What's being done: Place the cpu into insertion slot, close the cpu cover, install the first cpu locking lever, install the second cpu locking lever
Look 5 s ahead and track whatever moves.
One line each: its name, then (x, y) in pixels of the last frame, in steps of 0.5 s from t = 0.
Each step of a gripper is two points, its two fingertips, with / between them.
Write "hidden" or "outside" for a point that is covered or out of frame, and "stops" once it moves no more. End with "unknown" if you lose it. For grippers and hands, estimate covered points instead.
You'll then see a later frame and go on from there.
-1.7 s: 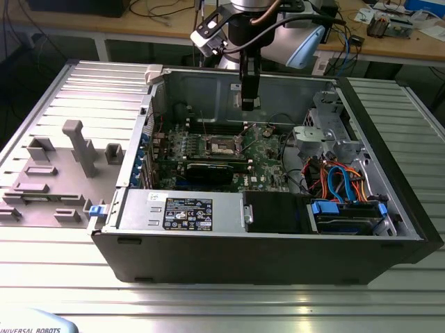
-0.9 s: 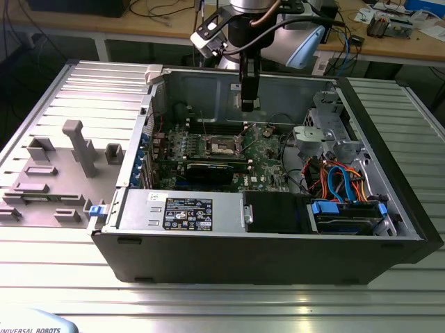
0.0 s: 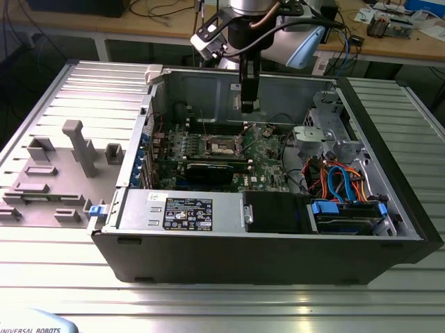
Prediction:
square silver CPU: (247, 103) (246, 106) (245, 109) (243, 112) (243, 112) (243, 112) (242, 112) (240, 116) (240, 118) stops
gripper: (246, 112)/(246, 98) (246, 113)/(246, 99) (244, 119)/(243, 105) (243, 119)/(243, 105) (243, 119)/(243, 105) (243, 119)/(243, 105) (241, 120)/(241, 106) (240, 124)/(240, 110) (240, 127)/(240, 113) stops

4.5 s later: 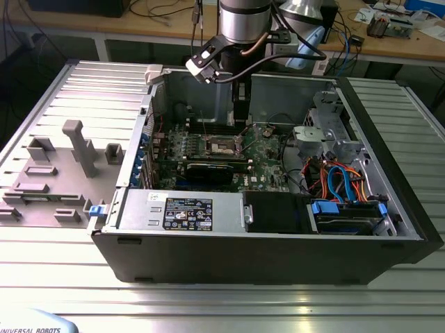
square silver CPU: (240, 119) (240, 121) (239, 122) (239, 123) (238, 125) (237, 127) (235, 130) stops
gripper: (240, 127)/(240, 114) (240, 127)/(240, 114) (240, 128)/(240, 115) (239, 130)/(239, 116) (239, 133)/(239, 119) (236, 136)/(236, 122) stops

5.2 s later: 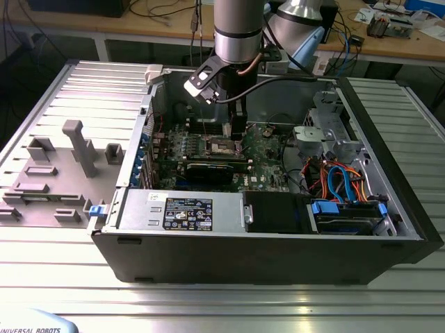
square silver CPU: (235, 131) (235, 131) (235, 132) (234, 132) (234, 133) (234, 134) (233, 134) (233, 136) (233, 137) (230, 138) (228, 138)
gripper: (236, 139)/(234, 125) (236, 140)/(233, 126) (236, 140)/(233, 126) (236, 140)/(233, 126) (236, 141)/(233, 127) (236, 142)/(233, 128) (234, 143)/(232, 129) (234, 145)/(231, 131) (232, 146)/(231, 132) (228, 145)/(228, 131) (228, 147)/(227, 133)

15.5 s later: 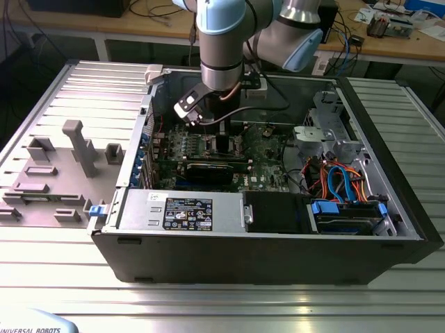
gripper: (222, 154)/(222, 139) (222, 151)/(222, 136) (221, 146)/(221, 134) (221, 141)/(221, 139) stops

